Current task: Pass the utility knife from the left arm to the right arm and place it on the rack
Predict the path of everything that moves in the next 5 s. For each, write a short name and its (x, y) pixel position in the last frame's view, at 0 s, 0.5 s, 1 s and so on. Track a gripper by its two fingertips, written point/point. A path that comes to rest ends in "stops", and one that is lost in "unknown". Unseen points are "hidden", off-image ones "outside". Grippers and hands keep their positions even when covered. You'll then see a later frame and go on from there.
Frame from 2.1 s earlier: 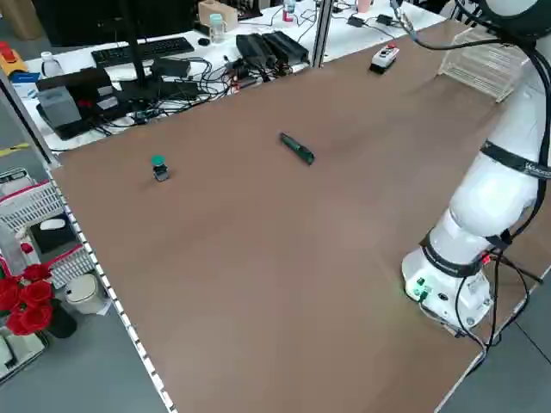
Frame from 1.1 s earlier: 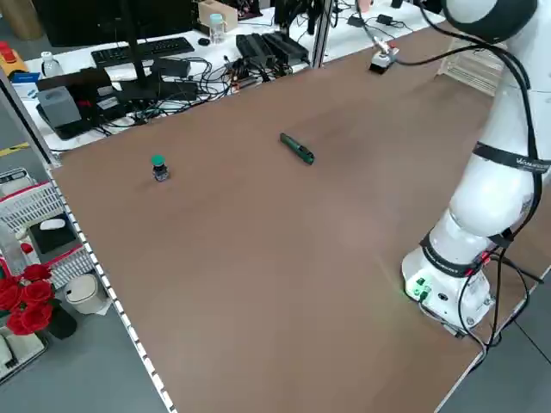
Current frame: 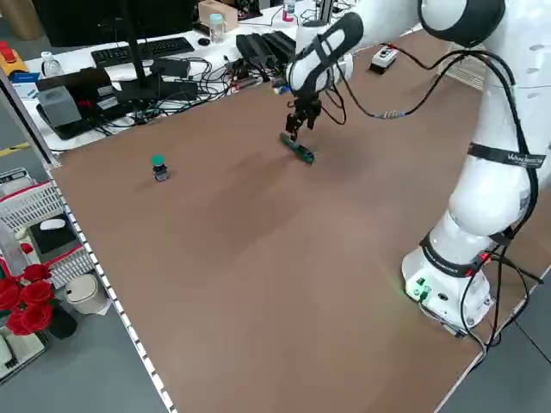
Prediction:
green and black utility knife: (297, 149) (297, 149) (297, 149) (297, 149) (297, 149) (296, 149) (297, 145) (305, 119) (320, 91) (364, 53) (398, 29)
left black gripper: (292, 138)/(311, 127) (294, 148)/(310, 140) (292, 150)/(308, 143) (289, 148)/(304, 141) (288, 148)/(299, 143) (288, 148)/(296, 144) (289, 144)/(295, 141) (297, 121)/(301, 117) (312, 96)/(315, 91) (358, 57)/(361, 53) (393, 33)/(397, 30)

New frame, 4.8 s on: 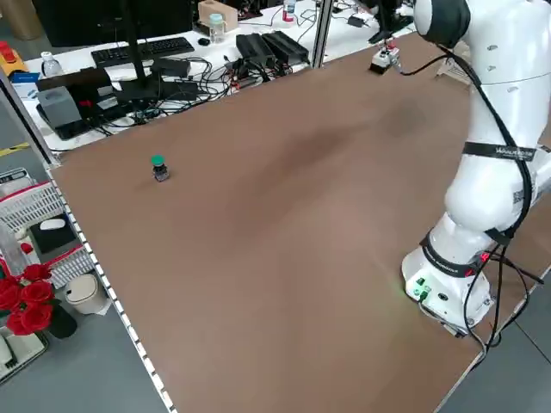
green and black utility knife: (390, 30) (410, 27) (426, 23) (428, 20) (428, 20) stops
left black gripper: (385, 34)/(389, 31) (406, 31)/(410, 28) (423, 27)/(427, 24) (425, 24)/(429, 21) (425, 23)/(429, 21) (425, 22)/(429, 20) (425, 21)/(429, 18) (425, 19)/(429, 17) (425, 18)/(429, 15) (424, 18)/(431, 15) outside

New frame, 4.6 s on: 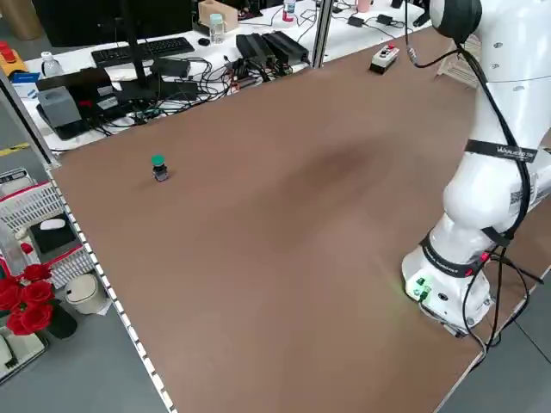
green and black utility knife: (428, 15) (429, 16) (430, 17) hidden hidden hidden (485, 25) (485, 29) (486, 35) (486, 41) (487, 44)
right black gripper: outside outside outside outside outside outside (485, 22)/(489, 27) (487, 26)/(491, 30) (490, 32)/(493, 36) (494, 38)/(496, 42) (492, 37)/(499, 43)

